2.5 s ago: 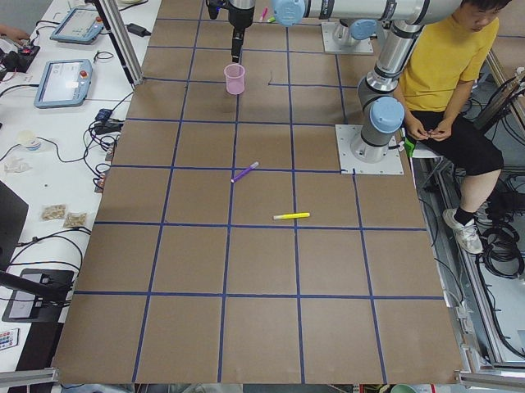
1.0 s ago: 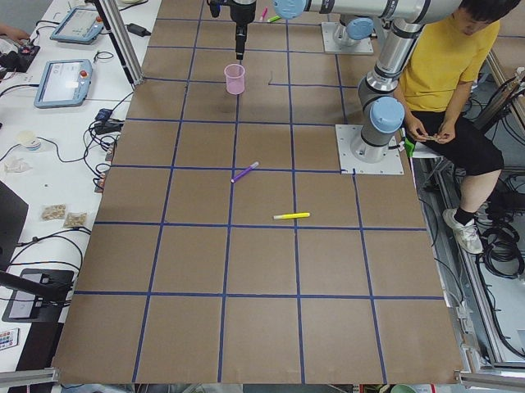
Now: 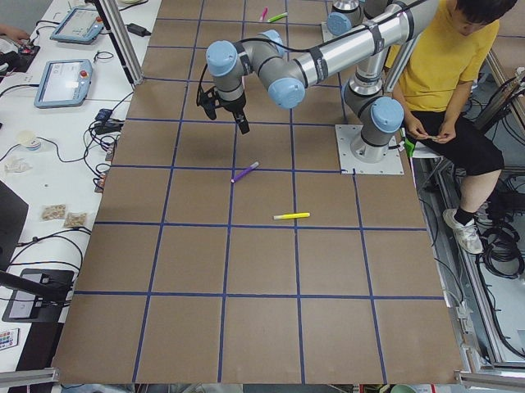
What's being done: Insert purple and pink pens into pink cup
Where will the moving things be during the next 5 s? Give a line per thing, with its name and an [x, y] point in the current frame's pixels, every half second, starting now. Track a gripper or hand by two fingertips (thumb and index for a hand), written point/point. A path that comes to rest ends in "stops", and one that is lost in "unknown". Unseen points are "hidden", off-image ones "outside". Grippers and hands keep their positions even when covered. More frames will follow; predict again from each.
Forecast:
left gripper: [244, 134]/[248, 130] [242, 153]/[246, 149] [240, 172]/[245, 167] [240, 182]/[245, 177] [241, 185]/[247, 182] [241, 187]/[248, 184] [240, 187]/[245, 183] [239, 186]/[243, 183] [238, 183]/[242, 180] stops
hand of person in yellow on the right: [436, 136]/[434, 140] [436, 135]/[435, 139] [437, 135]/[435, 139] [436, 134]/[435, 138] [435, 133]/[433, 137] [434, 132]/[432, 137] [435, 133]/[433, 138] [436, 133]/[435, 138] [435, 131]/[433, 136] [434, 129]/[431, 133] [435, 125]/[432, 130]

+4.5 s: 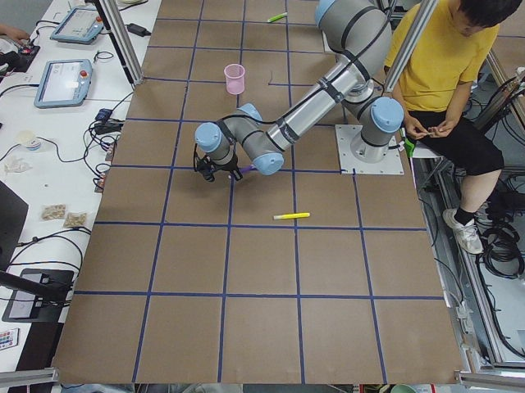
purple pen: [244, 170] [243, 170] [243, 170] [243, 170] [243, 169] [242, 168] [239, 158] [236, 148] [234, 134] [234, 110] [234, 86]
pink pen: hidden hidden hidden hidden [231, 52] [231, 66] [233, 71] [234, 75] hidden hidden hidden
left gripper: [237, 180]/[241, 177] [236, 179]/[241, 176] [236, 179]/[241, 176] [236, 179]/[241, 176] [236, 178]/[240, 176] [235, 177]/[239, 174] [231, 165]/[235, 162] [228, 153]/[232, 150] [226, 138]/[231, 134] [227, 111]/[233, 108] [228, 84]/[234, 81]
right gripper: outside outside outside outside [230, 44]/[235, 44] [230, 56]/[235, 56] [231, 61]/[236, 61] [229, 63]/[238, 63] [219, 47]/[240, 49] outside outside

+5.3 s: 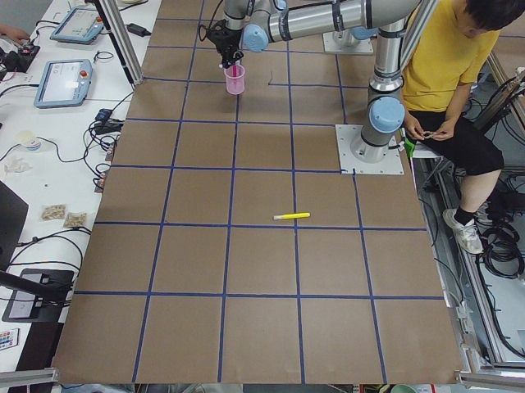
left gripper: [228, 67]/[235, 65] [228, 68]/[235, 66] [229, 70]/[235, 68] [230, 72]/[235, 70] [230, 74]/[235, 71] [231, 74]/[237, 70] [231, 74]/[238, 69] [239, 69]/[245, 64] [247, 64]/[251, 59] [247, 63]/[250, 57] [240, 63]/[242, 58]

